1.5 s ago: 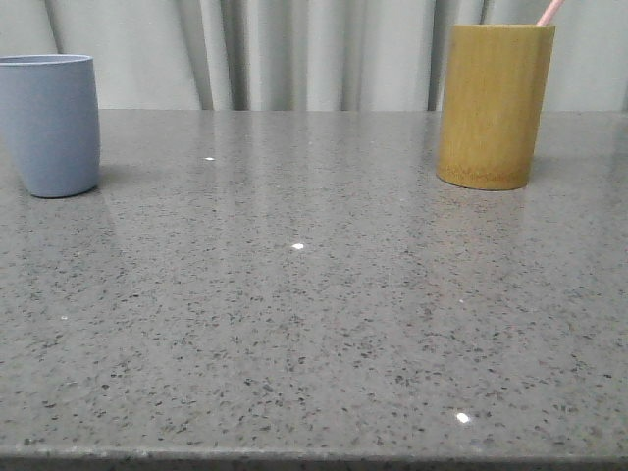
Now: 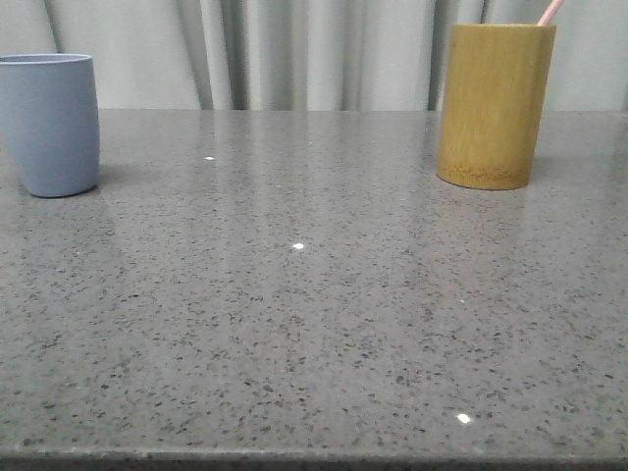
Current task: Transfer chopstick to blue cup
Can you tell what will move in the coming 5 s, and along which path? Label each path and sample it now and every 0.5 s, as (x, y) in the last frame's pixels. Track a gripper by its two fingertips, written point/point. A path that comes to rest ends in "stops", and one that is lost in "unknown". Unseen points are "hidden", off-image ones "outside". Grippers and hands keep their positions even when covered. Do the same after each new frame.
blue cup: (50, 126) (50, 126) (50, 126) (50, 126) (50, 126) (50, 126) (52, 123) (81, 88) (163, 77) (255, 110) (273, 122)
left gripper: outside outside outside outside outside (0, 38)/(25, 38) (2, 87)/(37, 85) (27, 63)/(40, 58) (110, 50)/(123, 46) (211, 74)/(227, 73) (231, 85)/(249, 85)

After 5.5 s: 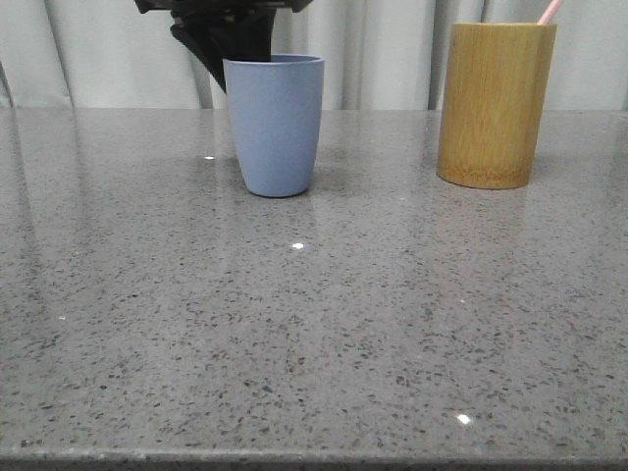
left gripper: (231, 95)/(255, 94) (225, 49)/(282, 52) outside outside outside outside outside outside outside outside outside

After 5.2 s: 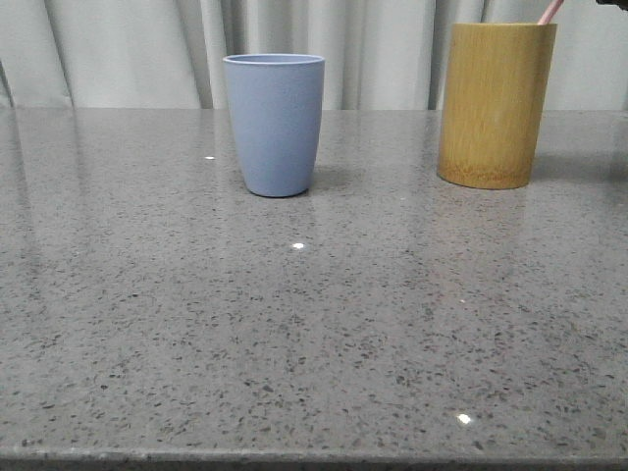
pink chopstick: (535, 37) (544, 24) (533, 8) hidden hidden hidden hidden (289, 47) stops

